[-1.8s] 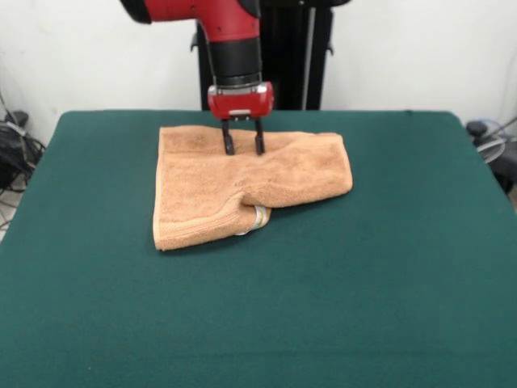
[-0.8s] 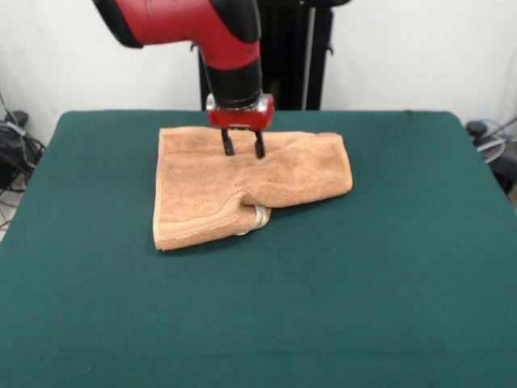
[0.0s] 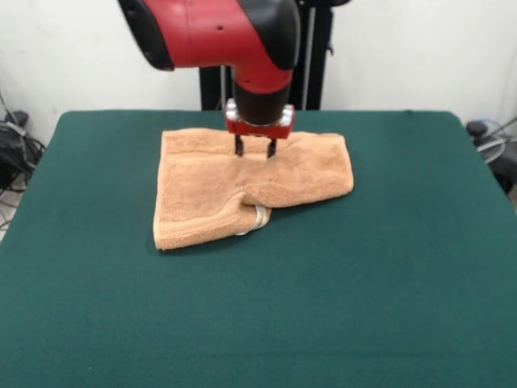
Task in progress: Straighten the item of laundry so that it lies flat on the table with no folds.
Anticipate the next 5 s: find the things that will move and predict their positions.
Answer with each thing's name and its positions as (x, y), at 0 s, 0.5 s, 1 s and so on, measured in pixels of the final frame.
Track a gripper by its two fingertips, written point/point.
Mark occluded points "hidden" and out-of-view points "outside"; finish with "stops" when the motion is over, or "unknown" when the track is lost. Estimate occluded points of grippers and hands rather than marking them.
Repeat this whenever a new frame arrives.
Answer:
gripper: (268, 157)/(245, 155) (290, 153)/(267, 151) (307, 157)/(283, 154) (318, 164)/(295, 160) (325, 164)/(301, 159) (341, 157)/(315, 151) (355, 176)/(329, 169) (373, 218)/(348, 209) (372, 224)/(348, 212) (363, 206)/(341, 193) (342, 183)/(322, 168)

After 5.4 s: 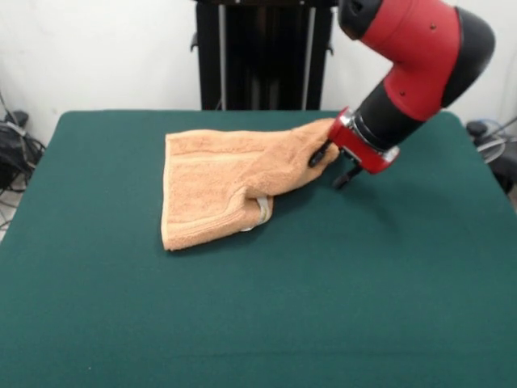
orange towel: (241, 175) (237, 172) (231, 170) (221, 169) stops
gripper: (332, 184)/(313, 169) (321, 180)/(303, 164) (308, 167)/(290, 151) (285, 140)/(270, 122) (277, 118)/(262, 100) (290, 107)/(275, 90) (284, 109)/(269, 91) (268, 123)/(253, 106) (266, 131)/(251, 114) (261, 121)/(261, 121) (272, 121)/(272, 121)

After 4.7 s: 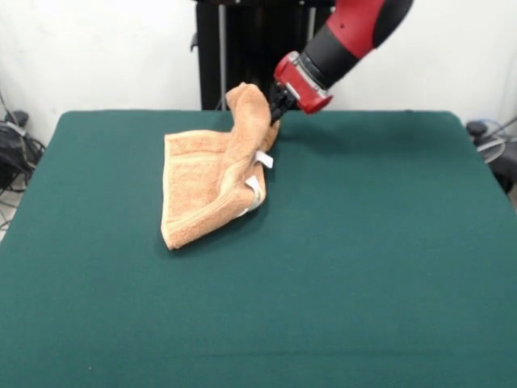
orange towel: (220, 168) (221, 168) (221, 168) (221, 168) (220, 169) (220, 170) (214, 174) (212, 175) (212, 177) (208, 194) (204, 215)
gripper: (266, 121)/(266, 121) (281, 116)/(281, 116) (306, 111)/(294, 94) (297, 121)/(285, 103) (285, 131)/(273, 114) (279, 128)/(265, 112) (261, 133)/(246, 119) (260, 135)/(241, 126) (262, 134)/(242, 130) (265, 137)/(245, 139) (280, 153)/(260, 160)

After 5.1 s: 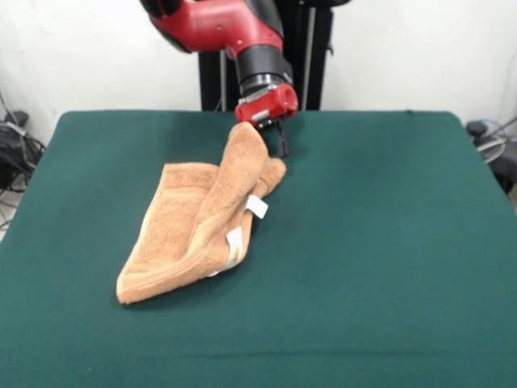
orange towel: (203, 219) (204, 223) (204, 224) (204, 225) (204, 224) (207, 219) (213, 211) stops
gripper: (284, 155)/(264, 162) (295, 161)/(276, 170) (299, 163)/(281, 173) (300, 170)/(282, 176) (302, 183)/(282, 179) (298, 175)/(279, 164) (299, 133)/(283, 120) (296, 117)/(279, 106) (289, 113)/(272, 102) (287, 108)/(271, 96) (284, 115)/(266, 104)

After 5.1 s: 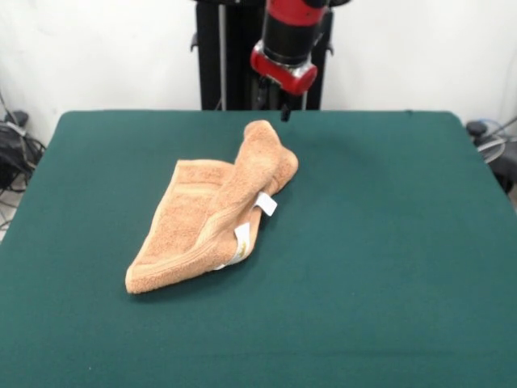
orange towel: (213, 211) (213, 211) (213, 211) (213, 210) (213, 210) (213, 211) (214, 211) (216, 210) (218, 205) (221, 199) (225, 193)
gripper: (281, 119)/(263, 108) (263, 142)/(244, 131) (251, 157)/(232, 146) (252, 160)/(232, 149) (252, 161)/(240, 154) (247, 160)/(247, 160) (251, 159)/(251, 159) (260, 153)/(260, 153) (264, 136)/(264, 136) (268, 123)/(268, 123) (267, 116)/(267, 116)

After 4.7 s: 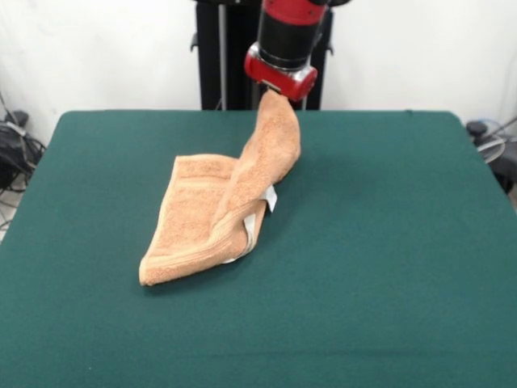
orange towel: (222, 196) (227, 191) (241, 176) (269, 155) (286, 138) (294, 127) (292, 132) (289, 143) (289, 145) (292, 147) (297, 150)
gripper: (268, 120)/(268, 120) (266, 112)/(266, 112) (286, 90)/(286, 90) (316, 67)/(316, 67) (339, 45)/(339, 45) (334, 30)/(334, 30) (324, 43)/(324, 43) (297, 77)/(297, 77) (298, 84)/(298, 84) (323, 91)/(323, 91) (353, 112)/(353, 112)

